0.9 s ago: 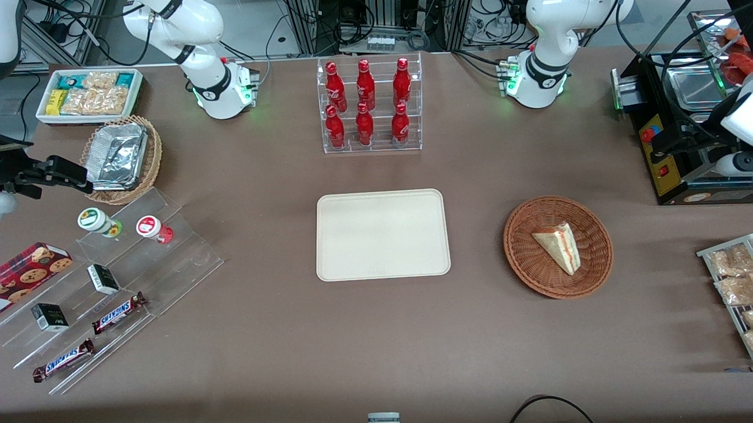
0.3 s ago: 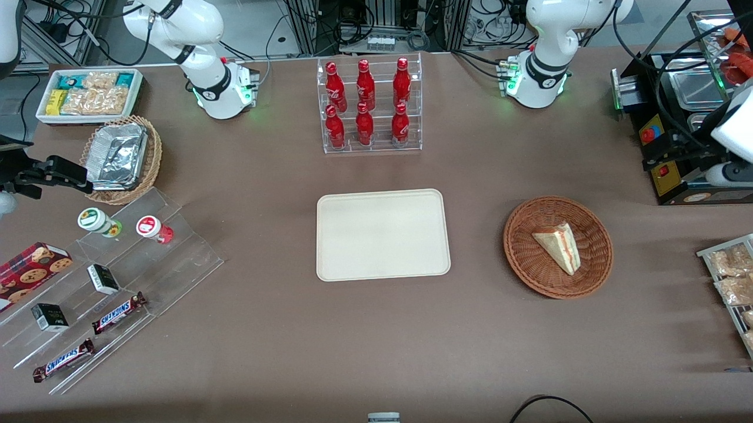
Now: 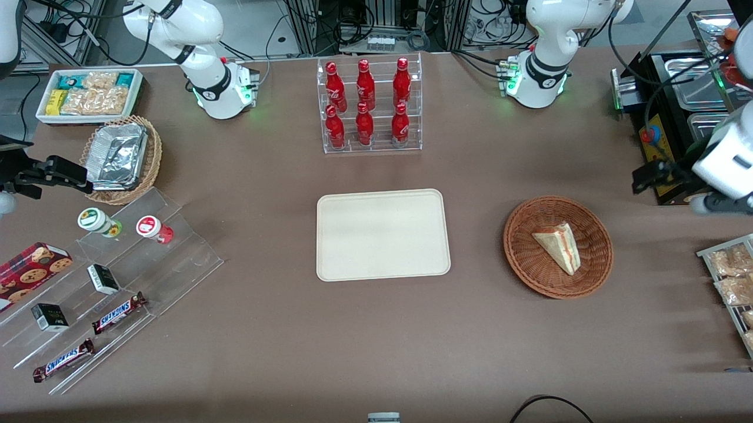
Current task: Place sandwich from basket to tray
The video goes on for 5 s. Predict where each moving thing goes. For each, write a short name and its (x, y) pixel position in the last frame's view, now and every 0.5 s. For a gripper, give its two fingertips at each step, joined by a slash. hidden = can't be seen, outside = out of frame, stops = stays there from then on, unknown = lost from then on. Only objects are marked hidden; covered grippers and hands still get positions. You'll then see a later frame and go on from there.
triangular sandwich: (560, 246) (560, 246) (560, 246) (560, 246) (560, 246) (560, 246) (560, 246) (562, 245) (563, 236) (516, 234) (463, 234)
gripper: (636, 189)/(685, 188) (606, 224)/(648, 220) (575, 248)/(611, 237) (558, 248)/(589, 236) (550, 242)/(580, 230) (548, 241)/(576, 228) (548, 242)/(566, 234) (561, 236)/(568, 233) (561, 221)/(567, 219) (518, 214)/(525, 213) (453, 209)/(460, 209)

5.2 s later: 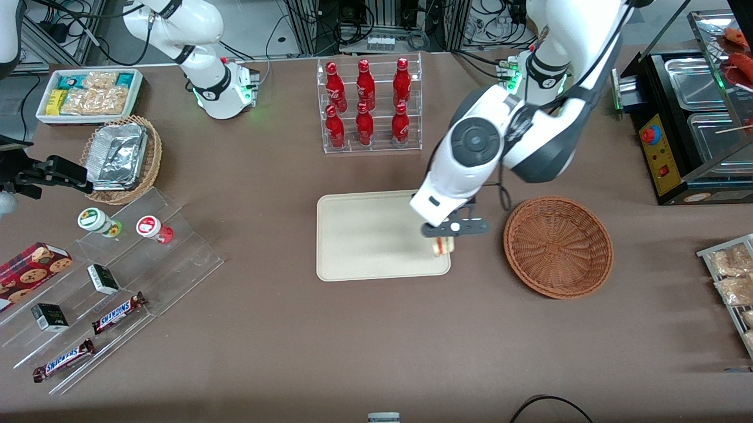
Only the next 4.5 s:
triangular sandwich: (442, 234) (415, 232) (387, 229) (381, 229) stops
gripper: (434, 211)/(440, 210) (397, 208)/(402, 208) (382, 212)/(387, 212) (379, 215)/(384, 215) (373, 216)/(389, 217) (374, 221)/(408, 221) (431, 205)/(472, 196) (496, 181)/(542, 172) (560, 162)/(610, 158) (597, 139)/(648, 138)

